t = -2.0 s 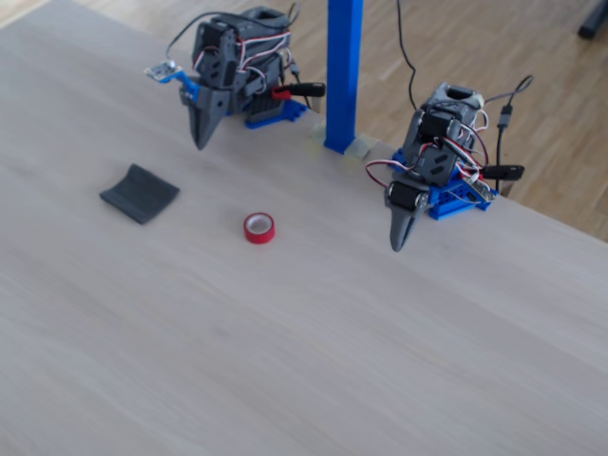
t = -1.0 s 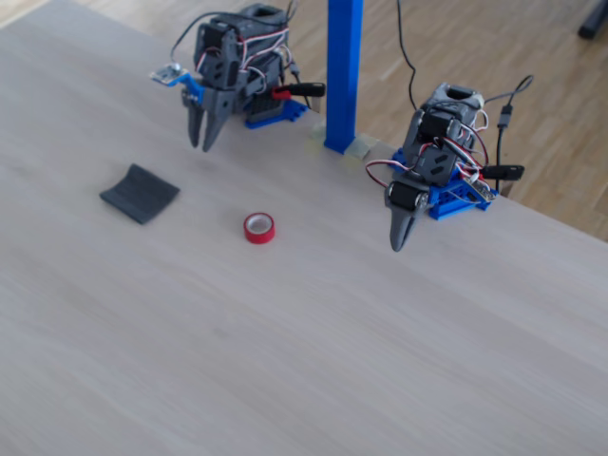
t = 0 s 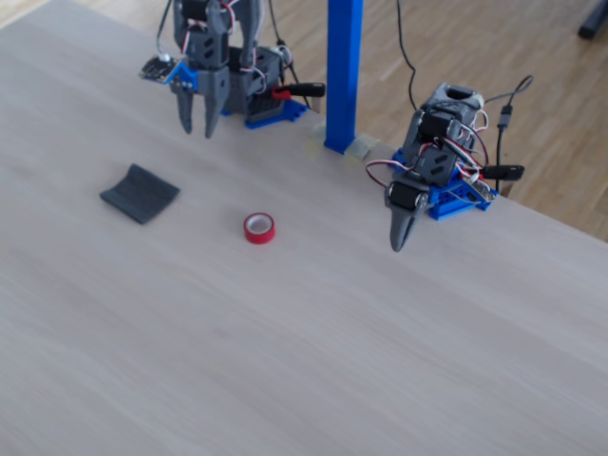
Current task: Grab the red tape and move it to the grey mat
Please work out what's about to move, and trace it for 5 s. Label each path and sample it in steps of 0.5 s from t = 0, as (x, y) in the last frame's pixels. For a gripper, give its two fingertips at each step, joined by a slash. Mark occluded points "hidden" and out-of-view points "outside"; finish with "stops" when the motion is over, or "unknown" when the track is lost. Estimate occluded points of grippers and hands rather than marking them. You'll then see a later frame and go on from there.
left gripper: (188, 133)/(208, 138) (196, 152)/(218, 155) (202, 169)/(225, 171) (215, 185)/(237, 186) (224, 200)/(247, 201) (223, 209)/(246, 210) (223, 219)/(245, 220) (222, 226)/(245, 227) (225, 226)/(248, 226) (231, 222)/(254, 222) (234, 224)/(256, 224)

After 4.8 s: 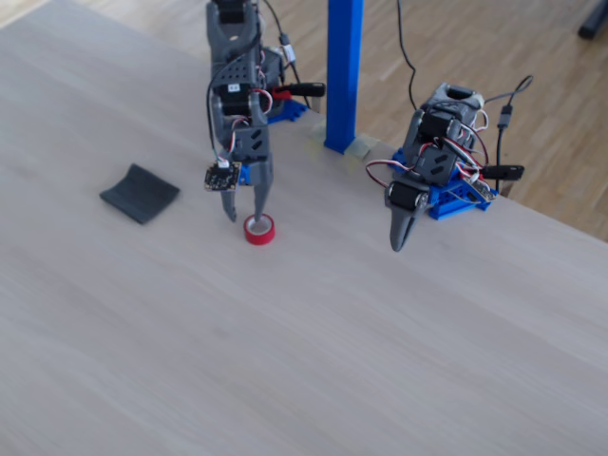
red tape roll: (259, 229) (258, 231) (256, 234) (249, 231) (220, 208) (173, 179) (138, 159) (115, 167) (116, 174) (127, 176) (129, 182)
left gripper: (234, 221)/(257, 221) (235, 227)/(254, 227) (236, 232)/(251, 232) (231, 232)/(242, 231) (203, 210)/(214, 205) (158, 178)/(168, 175) (127, 157)/(136, 155) (106, 164)/(113, 164) (108, 170)/(114, 172) (119, 171)/(125, 174) (121, 177)/(127, 181)

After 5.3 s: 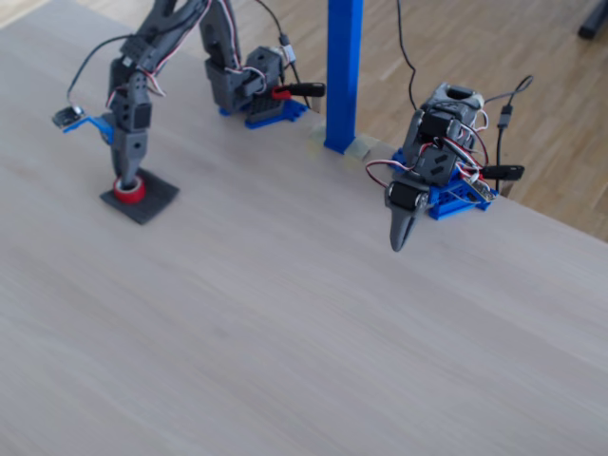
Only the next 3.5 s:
left gripper: (121, 183)/(126, 188) (123, 186)/(131, 191) (121, 169)/(123, 171) (149, 150)/(152, 152) (173, 158)/(176, 160) (182, 154)/(185, 156) (194, 149)/(197, 151) (197, 147)/(199, 149)

